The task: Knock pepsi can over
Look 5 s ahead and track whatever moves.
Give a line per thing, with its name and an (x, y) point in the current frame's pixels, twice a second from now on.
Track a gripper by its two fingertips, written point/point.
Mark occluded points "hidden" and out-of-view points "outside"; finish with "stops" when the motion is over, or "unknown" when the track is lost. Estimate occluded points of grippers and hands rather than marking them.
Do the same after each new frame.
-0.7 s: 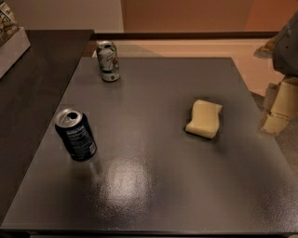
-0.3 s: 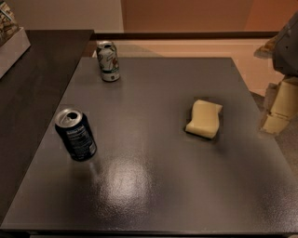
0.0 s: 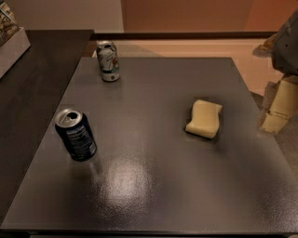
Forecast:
dark blue Pepsi can: (76, 135) (76, 135) (76, 135) (76, 135) (76, 135) (76, 135) (76, 135) (76, 135) (76, 135) (77, 133) (81, 126)
robot gripper with beige fingers: (263, 133)/(255, 53) (232, 133)/(222, 52) (195, 135)/(183, 54) (156, 139)/(143, 60) (121, 147)/(107, 69) (105, 153)/(94, 77) (90, 159)/(81, 86) (85, 162)/(76, 90) (80, 156)/(75, 101) (77, 145)/(76, 109) (80, 137)/(79, 102)

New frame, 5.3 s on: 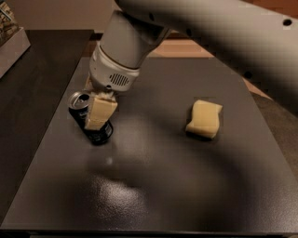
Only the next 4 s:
dark blue Pepsi can: (91, 118) (109, 106) (125, 99) (130, 101) (131, 107) (130, 115) (129, 123) (127, 130) (124, 138)
robot gripper with beige fingers: (90, 128)/(88, 94) (111, 117)/(103, 86) (128, 112)/(119, 81) (135, 116)/(125, 85) (138, 125)/(126, 92) (137, 132)/(125, 100) (136, 139)/(124, 108) (135, 146)/(122, 116) (132, 153)/(119, 123)

